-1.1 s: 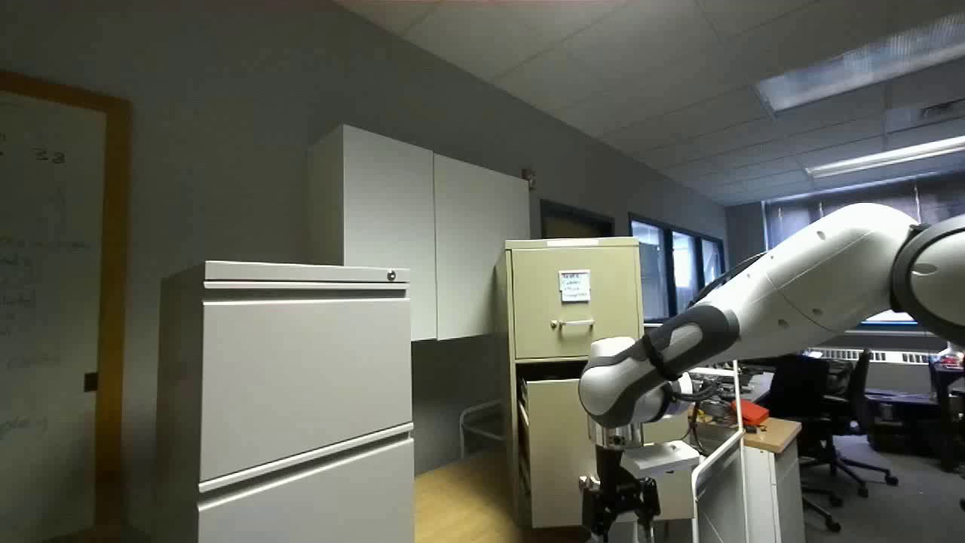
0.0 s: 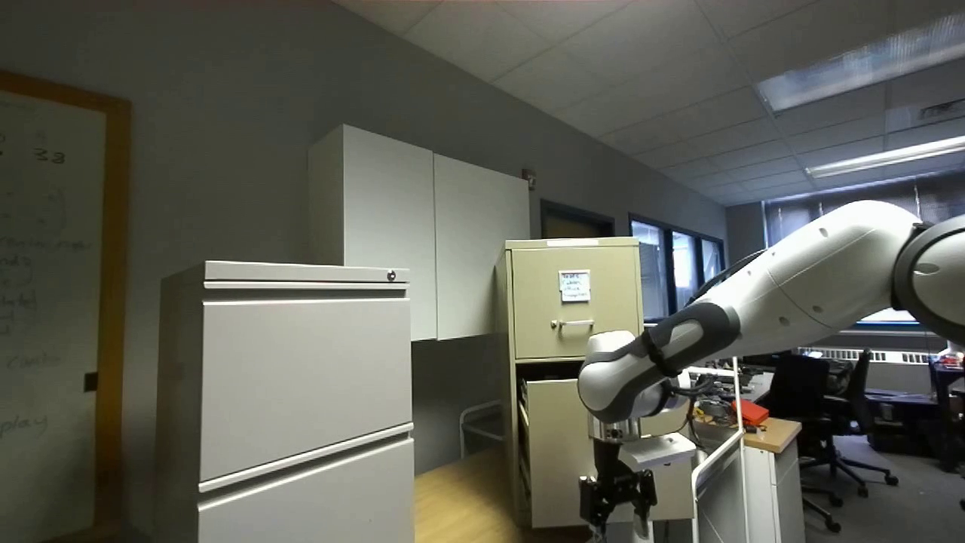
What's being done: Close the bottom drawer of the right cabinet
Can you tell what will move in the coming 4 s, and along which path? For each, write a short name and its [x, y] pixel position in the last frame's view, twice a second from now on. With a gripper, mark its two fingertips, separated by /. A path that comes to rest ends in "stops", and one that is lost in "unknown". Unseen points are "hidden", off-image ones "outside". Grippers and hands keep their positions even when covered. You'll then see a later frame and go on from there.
beige file drawer with metal handle: [608, 449] [608, 449] [608, 449] [605, 447] [593, 432] [585, 421] stops
gripper: [642, 534]/outside [629, 500]/[599, 511] [605, 449]/[597, 453] [573, 434]/[572, 434] [571, 426]/[571, 426] [579, 413]/[579, 413] [582, 410]/[582, 410] [598, 416]/[598, 416] [614, 420]/[614, 420]

